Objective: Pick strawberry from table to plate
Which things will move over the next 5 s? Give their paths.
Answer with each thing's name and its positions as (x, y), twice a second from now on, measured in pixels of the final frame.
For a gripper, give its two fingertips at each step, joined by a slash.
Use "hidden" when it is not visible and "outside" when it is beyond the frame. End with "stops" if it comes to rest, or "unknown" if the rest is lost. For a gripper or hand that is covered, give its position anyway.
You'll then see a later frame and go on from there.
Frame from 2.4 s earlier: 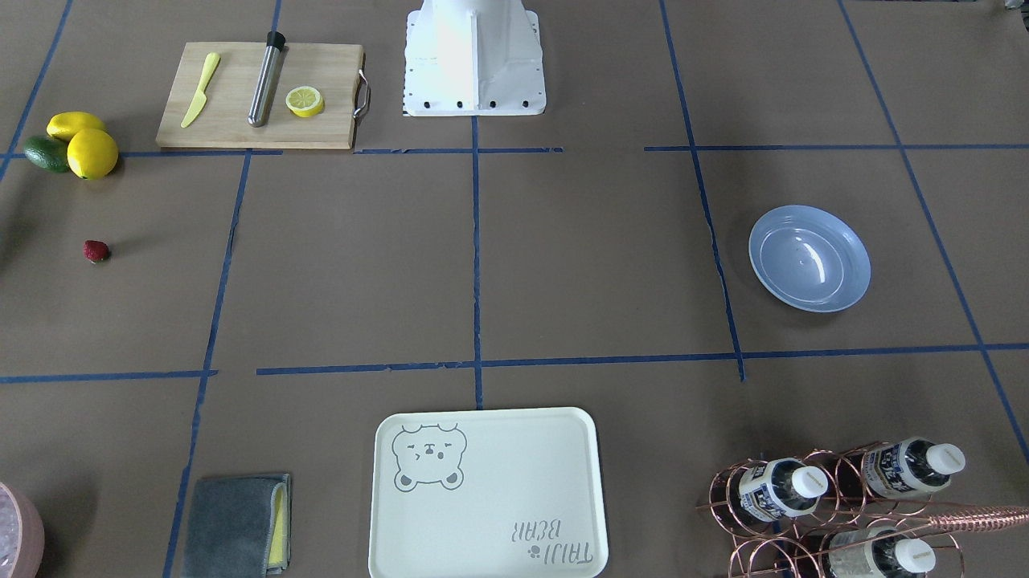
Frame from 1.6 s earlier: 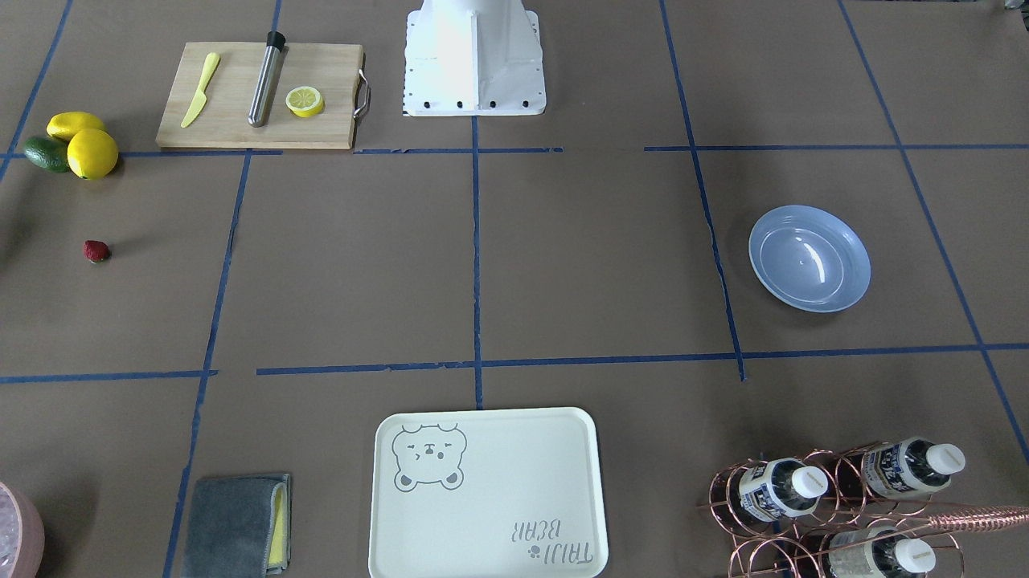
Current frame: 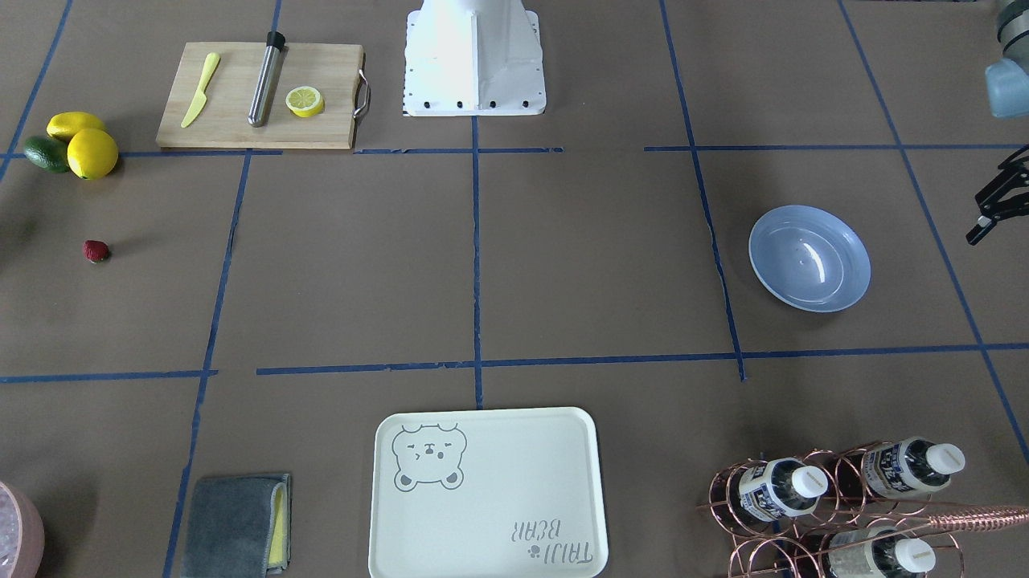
light blue plate: (809, 258) (809, 258) (809, 258) (799, 257) (744, 251) (663, 250) (573, 251) (483, 252) stops
robot's left gripper: outside/(966, 242) (922, 279)/(888, 267) (878, 272)/(849, 262) (857, 268)/(841, 263) (803, 260)/(801, 259) (663, 273)/(661, 273) (549, 261)/(547, 261) (535, 257)/(532, 256) (575, 265)/(535, 252) (765, 295)/(701, 274) outside/(990, 296)
robot's right gripper: outside outside outside outside outside outside outside outside outside outside (54, 250)/outside

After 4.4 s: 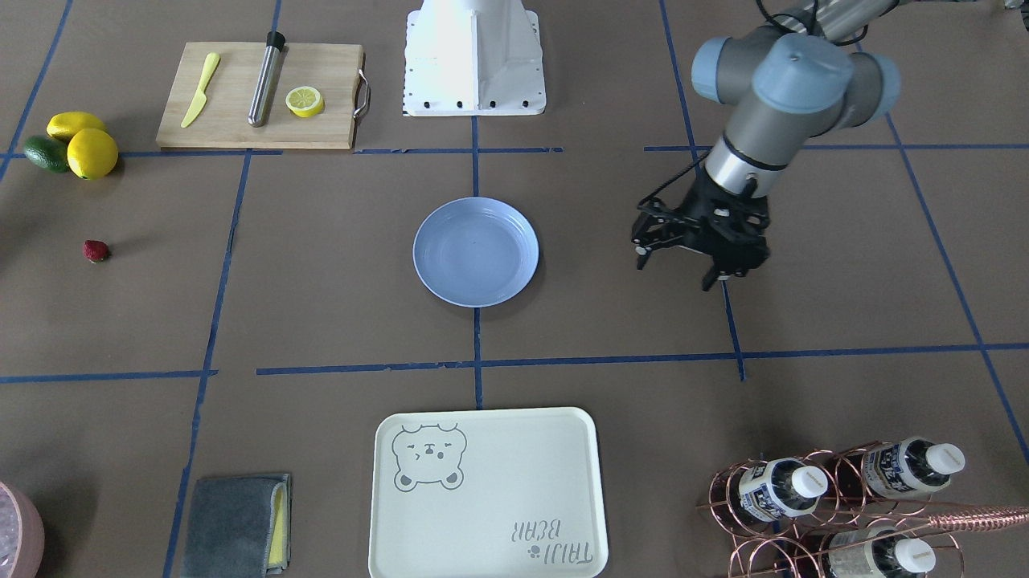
red strawberry: (97, 250) (97, 250) (97, 250) (97, 250) (97, 250) (97, 250) (102, 250) (106, 249) (228, 272) (324, 271) (409, 262)
robot's left gripper: (708, 286)/(648, 266) (1017, 312)/(933, 299) outside outside stops
robot's right gripper: outside (39, 251)/outside (73, 248)/outside (103, 245)/(29, 268) (126, 242)/(60, 260) (116, 247)/(56, 266) (117, 246)/(71, 260) (118, 247)/(97, 254) (230, 273)/(210, 281) (412, 259)/(392, 264) (476, 253)/(457, 256)

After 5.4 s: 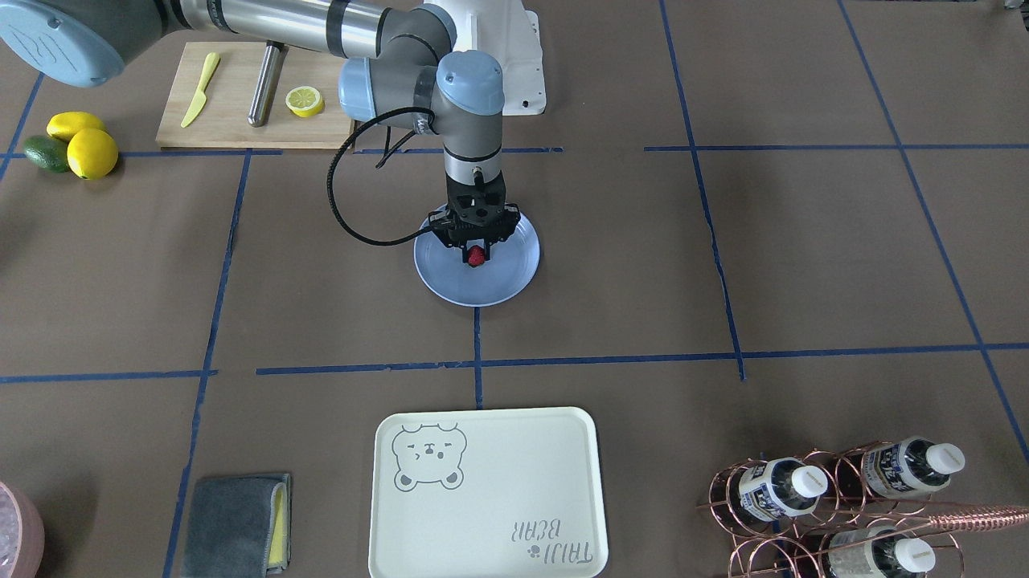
robot's right gripper: (484, 259)/(465, 261) (498, 254)/(454, 259) (451, 264)/(391, 277) (218, 307)/(144, 333) outside outside outside stops

